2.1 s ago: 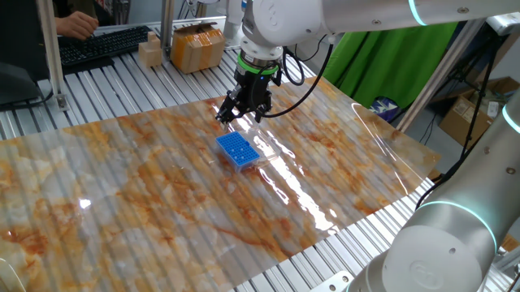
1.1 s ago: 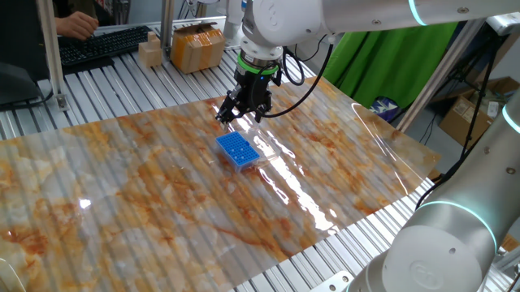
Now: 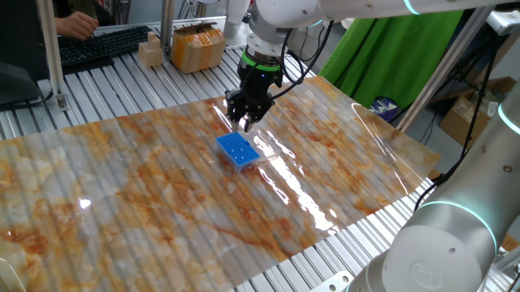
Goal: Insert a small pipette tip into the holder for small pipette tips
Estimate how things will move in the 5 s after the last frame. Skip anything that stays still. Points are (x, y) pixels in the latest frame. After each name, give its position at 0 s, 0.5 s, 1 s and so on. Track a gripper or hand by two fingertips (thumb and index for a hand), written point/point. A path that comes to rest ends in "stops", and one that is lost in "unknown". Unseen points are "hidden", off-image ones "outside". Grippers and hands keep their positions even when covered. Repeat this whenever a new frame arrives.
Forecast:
gripper: (233, 131)/(245, 131) (238, 132)/(238, 132) (237, 133)/(237, 133) (233, 136)/(233, 136) (226, 142)/(226, 142) (222, 148)/(222, 148) (220, 150)/(220, 150) (218, 153)/(218, 153) (216, 155)/(216, 155) (216, 158)/(216, 158) (215, 160)/(215, 160)

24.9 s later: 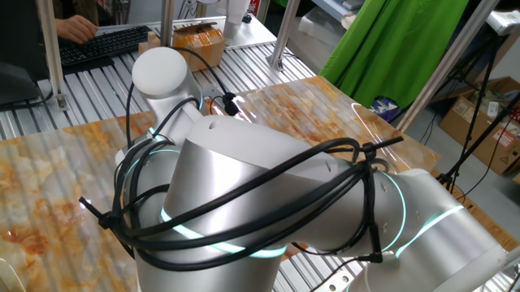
human hand: (97, 28)/(92, 39) (97, 28)/(92, 38) (97, 28)/(92, 38) (97, 28)/(92, 38) (97, 28)/(92, 38) (97, 28)/(92, 38) (97, 28)/(92, 38) (97, 23)/(91, 26) (96, 18)/(91, 13) outside outside
gripper: (210, 158)/(215, 162) (211, 159)/(215, 162) (212, 160)/(213, 161) (213, 160)/(214, 161) (215, 159)/(216, 160) (216, 158)/(217, 159) (217, 158)/(218, 159) (218, 159)/(219, 159) (221, 158)/(222, 159) stops

